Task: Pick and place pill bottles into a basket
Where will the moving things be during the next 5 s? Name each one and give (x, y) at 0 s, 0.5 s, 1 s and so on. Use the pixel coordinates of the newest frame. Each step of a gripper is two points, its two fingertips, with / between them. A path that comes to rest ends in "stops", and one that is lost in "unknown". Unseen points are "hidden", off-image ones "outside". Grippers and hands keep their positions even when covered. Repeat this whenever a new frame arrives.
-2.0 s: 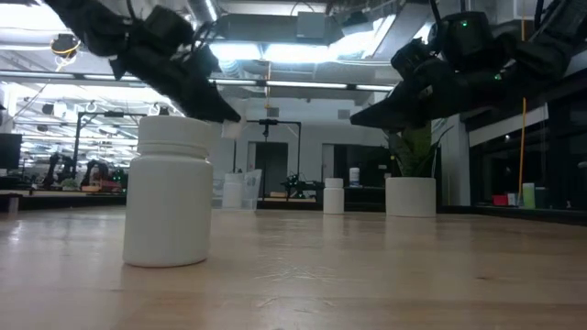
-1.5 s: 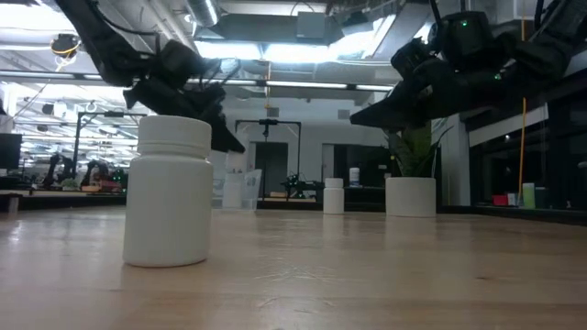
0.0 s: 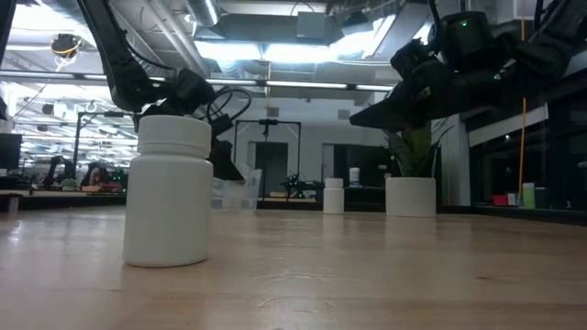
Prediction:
robot's left gripper: (237, 182)/(243, 183) (237, 182)/(243, 183) (237, 182)/(244, 183) (238, 178)/(244, 179) (241, 141)/(245, 140) (225, 114)/(222, 111) (211, 99)/(199, 95) (164, 93)/(163, 93) (145, 79)/(145, 79) (132, 83)/(132, 83) (133, 86)/(131, 85)

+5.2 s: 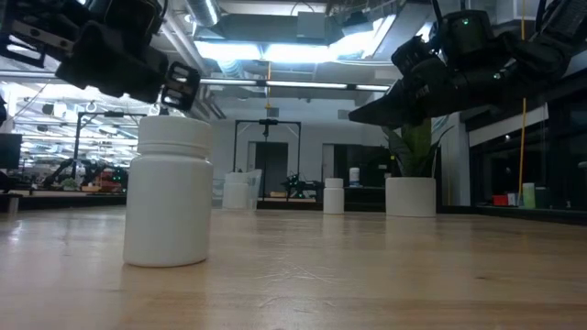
robot's left gripper: (156, 80)/(147, 76) (172, 81)/(127, 63) (182, 91)/(139, 77) (178, 102)/(126, 83) (209, 133)/(161, 114) (187, 129)/(118, 110) (198, 114)/(128, 98) (210, 110)/(132, 90) (216, 141)/(137, 127) (211, 154)/(132, 136) (216, 156)/(142, 141)
robot's right gripper: (350, 117)/(350, 117) (350, 117)/(350, 117) (350, 117)/(350, 117) (350, 119)/(350, 119) (355, 130)/(355, 130) stops

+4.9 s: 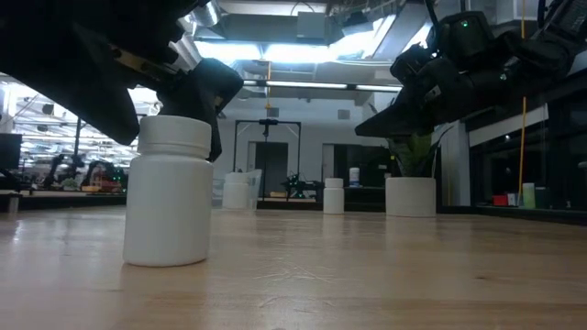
white pill bottle: (169, 192) (172, 192) (163, 191) (210, 192) (224, 192) (216, 160) (208, 131) (212, 123) (217, 138) (215, 161) (215, 170)
robot's left gripper: (213, 156)/(138, 139) (214, 154)/(153, 145) (197, 151)/(146, 146) (224, 166)/(200, 165) (234, 170)/(219, 170) (221, 143)/(210, 141) (207, 111)/(202, 108) (210, 114)/(210, 111) (212, 123)/(215, 122) (214, 151)/(217, 153) (211, 158)/(216, 158)
robot's right gripper: (357, 131)/(357, 131) (357, 131)/(357, 131) (357, 131)/(357, 131) (357, 131)/(357, 131) (360, 137)/(359, 137) (364, 144)/(363, 144) (363, 142)/(363, 143) (361, 140)/(361, 140) (360, 136)/(360, 136) (357, 131)/(357, 131) (357, 132)/(357, 133)

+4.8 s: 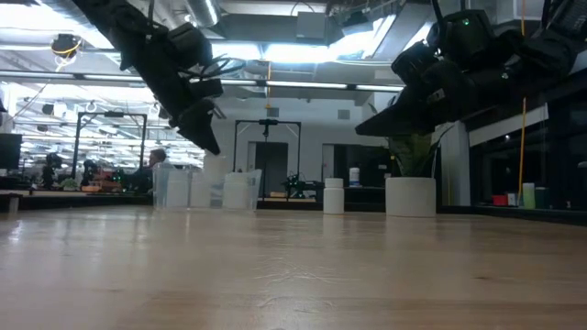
white pill bottle: (216, 162) (215, 182) (212, 186) stops
robot's left gripper: (212, 152)/(217, 152) (216, 169)/(221, 171) (212, 177)/(217, 179) (209, 179)/(214, 181) (207, 167)/(213, 168) (216, 134)/(220, 132) (218, 85)/(217, 84) (218, 100)/(218, 100) (216, 113)/(215, 113) stops
robot's right gripper: (358, 131)/(357, 131) (358, 135)/(357, 135) (358, 136)/(358, 137) (358, 136)/(358, 136) (358, 136)/(358, 136) (359, 137)/(358, 137) (362, 142)/(361, 142) (355, 136)/(355, 136) (364, 142)/(365, 142) (346, 170)/(347, 170) (342, 176)/(352, 177)

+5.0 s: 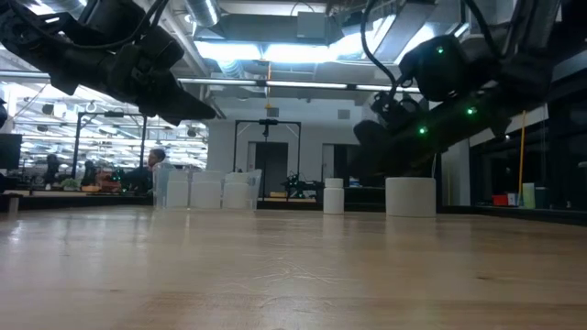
white pill bottle: (334, 196) (334, 196) (333, 196) (329, 196) (319, 196) (317, 196) (312, 195) (311, 195) stops
robot's right gripper: (342, 176)/(352, 177) (323, 181)/(344, 184) (317, 201)/(340, 203) (318, 201)/(340, 204) (307, 199)/(328, 201) (307, 200)/(327, 202) (302, 211)/(323, 211) (301, 210)/(323, 210) (303, 208)/(318, 208) (306, 213)/(316, 212) (305, 207)/(314, 206)

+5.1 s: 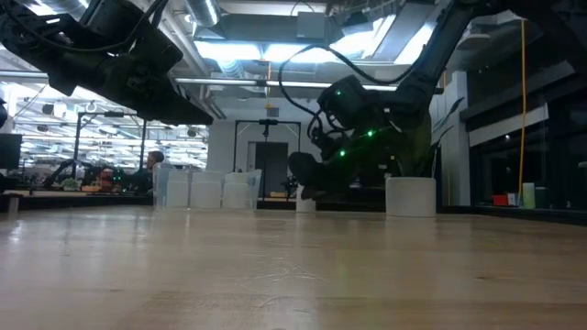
robot's right gripper: (302, 200)/(312, 200) (297, 194)/(309, 196) (295, 194)/(316, 197) (296, 196)/(318, 199) (305, 192)/(327, 195) (300, 189)/(321, 194) (298, 194)/(320, 197) (298, 195)/(319, 198) (296, 194)/(318, 198) (299, 198)/(321, 201) (291, 197)/(313, 199)

